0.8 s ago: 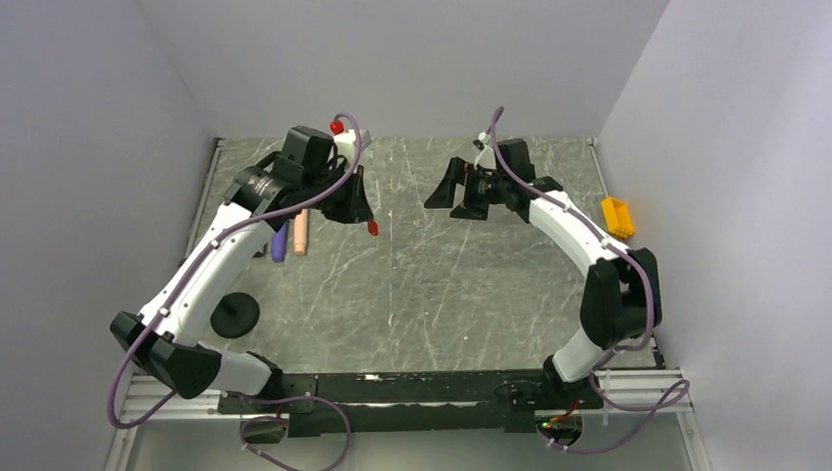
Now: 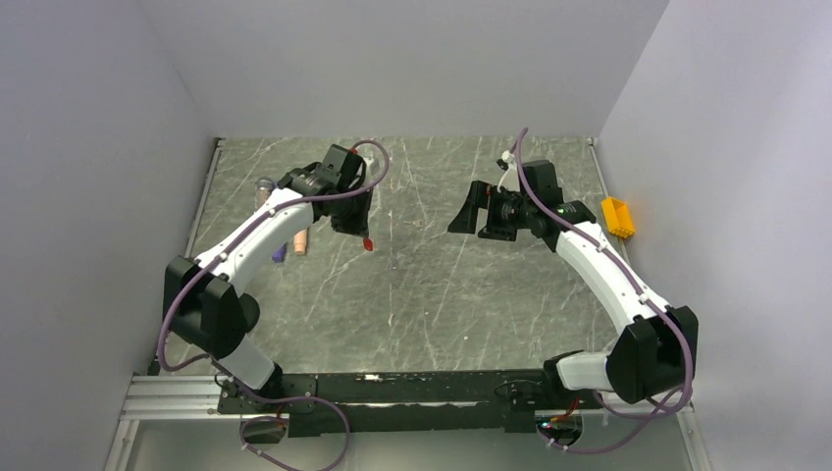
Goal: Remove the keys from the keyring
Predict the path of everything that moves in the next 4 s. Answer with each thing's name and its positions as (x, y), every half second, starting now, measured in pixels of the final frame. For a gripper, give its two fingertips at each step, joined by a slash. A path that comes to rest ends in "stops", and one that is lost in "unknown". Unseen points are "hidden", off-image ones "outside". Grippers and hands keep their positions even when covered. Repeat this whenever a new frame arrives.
key with red tag: (368, 243) (361, 236) (351, 237) stops
robot's left gripper: (367, 236)/(367, 236) (360, 230)/(360, 230) (336, 221)/(370, 226) (332, 210)/(367, 215) (311, 221)/(348, 228) (288, 248)/(326, 251) (265, 248)/(303, 248) (252, 241)/(289, 239) (254, 233)/(291, 233)
robot's right gripper: (450, 228)/(478, 234) (453, 229)/(481, 235) (453, 234)/(482, 241) (451, 234)/(479, 241) (452, 226)/(478, 229) (453, 227)/(479, 230) (462, 232)/(490, 233) (468, 232)/(496, 234) (473, 236)/(500, 238)

